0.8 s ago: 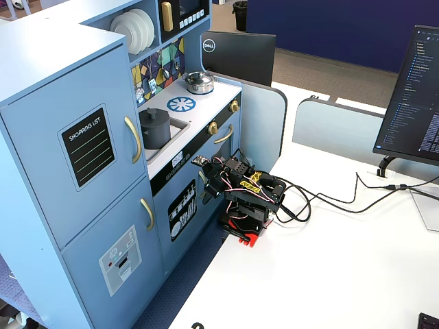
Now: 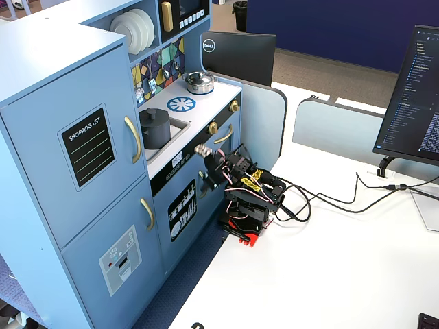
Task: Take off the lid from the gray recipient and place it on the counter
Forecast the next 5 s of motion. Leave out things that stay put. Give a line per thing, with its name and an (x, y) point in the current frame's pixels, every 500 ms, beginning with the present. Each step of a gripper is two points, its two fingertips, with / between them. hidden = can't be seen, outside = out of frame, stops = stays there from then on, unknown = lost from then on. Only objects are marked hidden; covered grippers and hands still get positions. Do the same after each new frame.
gray pot lid with knob: (154, 117) (154, 117) (154, 117) (154, 117) (154, 117) (166, 108) (182, 97) (193, 102) (192, 109) stops
black robot gripper: (200, 197)/(201, 195) (176, 136)/(175, 131) (164, 122)/(164, 116) (156, 120)/(157, 113) (147, 118)/(150, 111) (159, 108)/(163, 102) (177, 96)/(181, 92) (187, 101)/(192, 98) (186, 108)/(192, 105) (181, 108)/(192, 106) (179, 104)/(193, 103)

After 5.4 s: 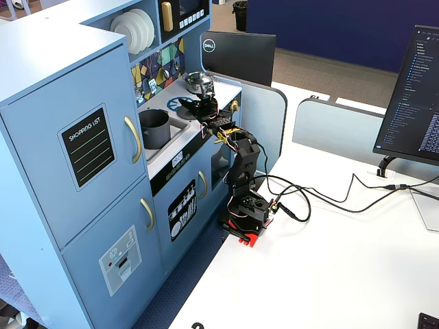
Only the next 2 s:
black robot gripper: (178, 99)/(195, 100) (191, 152)/(201, 151) (204, 197)/(206, 195) (206, 203)/(207, 202) (204, 204)/(206, 202)

